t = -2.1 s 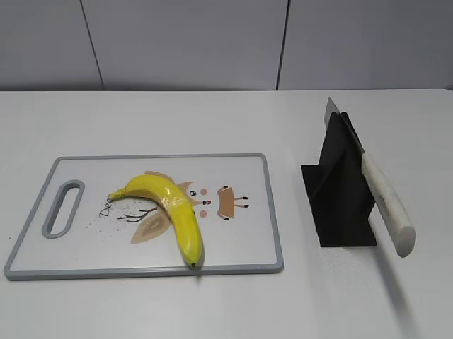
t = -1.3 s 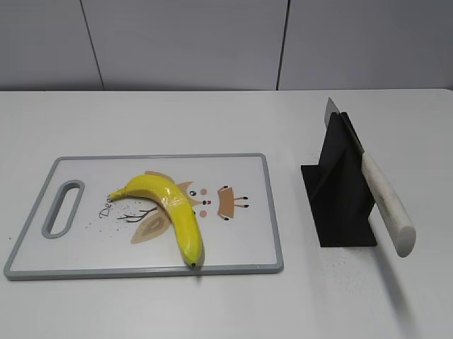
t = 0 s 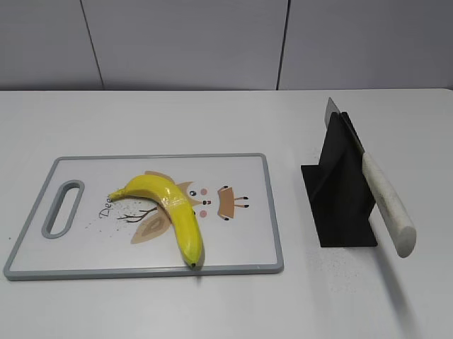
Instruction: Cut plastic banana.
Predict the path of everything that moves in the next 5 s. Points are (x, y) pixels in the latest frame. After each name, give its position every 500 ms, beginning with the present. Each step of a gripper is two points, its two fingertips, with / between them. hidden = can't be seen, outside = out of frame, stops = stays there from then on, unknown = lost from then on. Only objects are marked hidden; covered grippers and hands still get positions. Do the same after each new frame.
knife with white handle: (369, 174) (369, 174) (369, 174) (370, 174) (370, 174) (396, 151) (343, 138) (289, 126) (236, 113) (188, 130) (178, 127)
robot's left gripper: outside outside outside outside outside outside outside outside outside (75, 113)/(77, 150) (83, 141)/(83, 144)
robot's right gripper: outside (452, 194)/outside (377, 195)/(430, 187) (365, 216)/(401, 209) (369, 222)/(383, 220) (391, 176)/(407, 176) (407, 126)/(422, 125) (348, 112)/(354, 103) (286, 117)/(285, 107) (245, 131)/(244, 121) (236, 124)/(235, 115)

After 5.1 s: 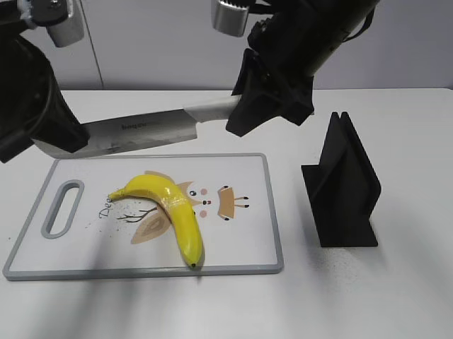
knife with white handle: (176, 126) (188, 153) (196, 191) (180, 128) (173, 86) (216, 80) (267, 67) (350, 81) (389, 99) (388, 111) (376, 138)
robot's left gripper: (82, 140)/(82, 143) (110, 181)/(110, 183) (122, 206)/(122, 208) (97, 127)/(97, 129) (75, 88)/(77, 94) (53, 4)/(87, 53) outside outside outside outside outside
robot's right gripper: (234, 127)/(233, 118) (244, 171)/(244, 163) (247, 199)/(247, 190) (243, 118)/(243, 109) (238, 94)/(237, 83) (244, 90)/(246, 82) (269, 63)/(279, 60) (362, 105)/(377, 105) (388, 133)/(404, 133) (384, 129)/(399, 129) (370, 154)/(383, 153)

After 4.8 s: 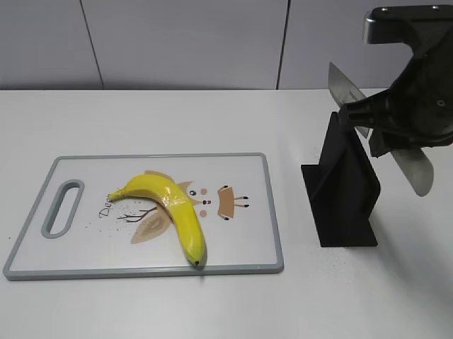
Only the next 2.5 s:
knife with white handle: (379, 128) (371, 152) (368, 169) stops
robot's right gripper: (376, 147)/(390, 147) (367, 176)/(381, 175) (350, 173)/(404, 170) (419, 178)/outside outside outside

